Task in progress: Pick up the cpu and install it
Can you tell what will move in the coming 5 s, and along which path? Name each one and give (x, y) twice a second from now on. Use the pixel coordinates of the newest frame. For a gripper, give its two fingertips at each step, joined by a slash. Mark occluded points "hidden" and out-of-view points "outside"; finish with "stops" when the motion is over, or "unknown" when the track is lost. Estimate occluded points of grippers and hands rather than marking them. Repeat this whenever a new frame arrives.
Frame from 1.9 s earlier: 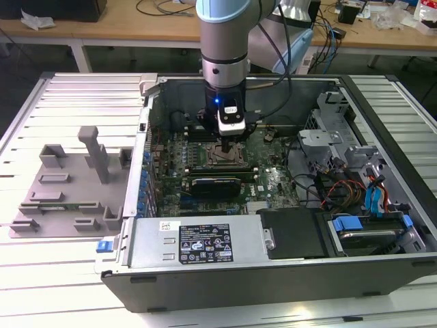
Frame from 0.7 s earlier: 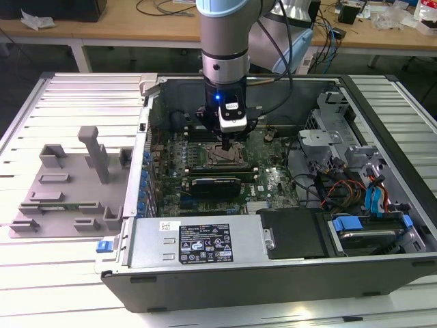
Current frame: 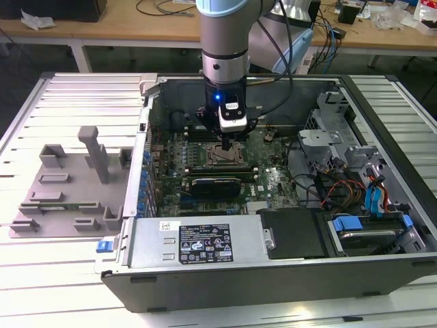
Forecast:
gripper: (227, 149)/(227, 149) (227, 148)/(227, 148) (227, 151)/(227, 151) (228, 152)/(228, 152) (228, 153)/(228, 153) (229, 159)/(229, 159) (227, 161)/(226, 161) (222, 162)/(222, 162) (221, 164)/(220, 164) (219, 165)/(219, 165) (216, 166)/(216, 166)

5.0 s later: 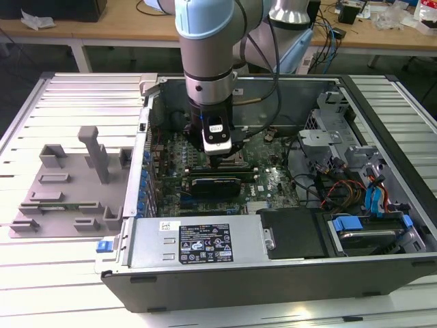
gripper: (216, 166)/(216, 166) (215, 165)/(214, 165) (212, 167)/(212, 167) (211, 167)/(211, 167) (210, 166)/(209, 166) (209, 165)/(208, 164) (209, 159)/(208, 159) (210, 149)/(210, 149) (216, 149)/(215, 149) (218, 150)/(217, 150) (221, 156)/(221, 156)

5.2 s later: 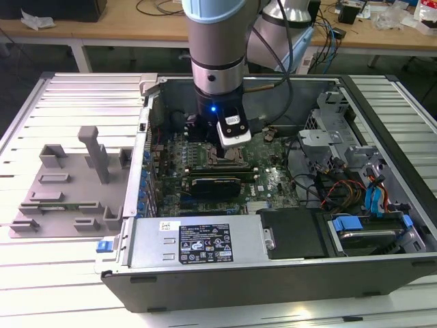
gripper: (222, 156)/(221, 156) (221, 158)/(221, 158) (219, 159)/(219, 159) (215, 163)/(214, 163) (213, 166)/(213, 166) stops

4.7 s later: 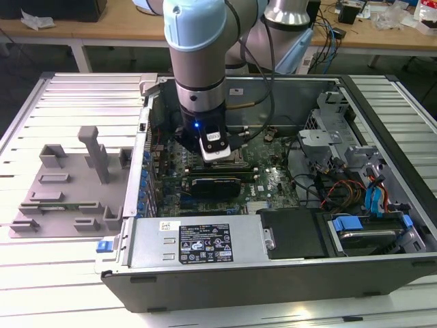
gripper: (209, 165)/(209, 165) (210, 166)/(209, 166) (210, 162)/(209, 162) (210, 162)/(209, 162) (210, 162)/(209, 162) (210, 158)/(209, 158) (210, 146)/(210, 146) (220, 147)/(219, 147) (220, 152)/(220, 152) (220, 158)/(220, 157) (217, 161)/(217, 161)

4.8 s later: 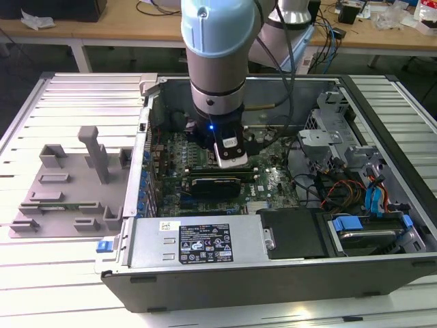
gripper: (220, 159)/(219, 159) (213, 162)/(213, 162) (209, 163)/(209, 163) (208, 165)/(208, 165) (206, 164)/(206, 164) (205, 164)/(205, 164) (206, 162)/(205, 162) (216, 158)/(216, 158) (221, 155)/(221, 155) (225, 148)/(225, 148) (225, 148)/(225, 148)

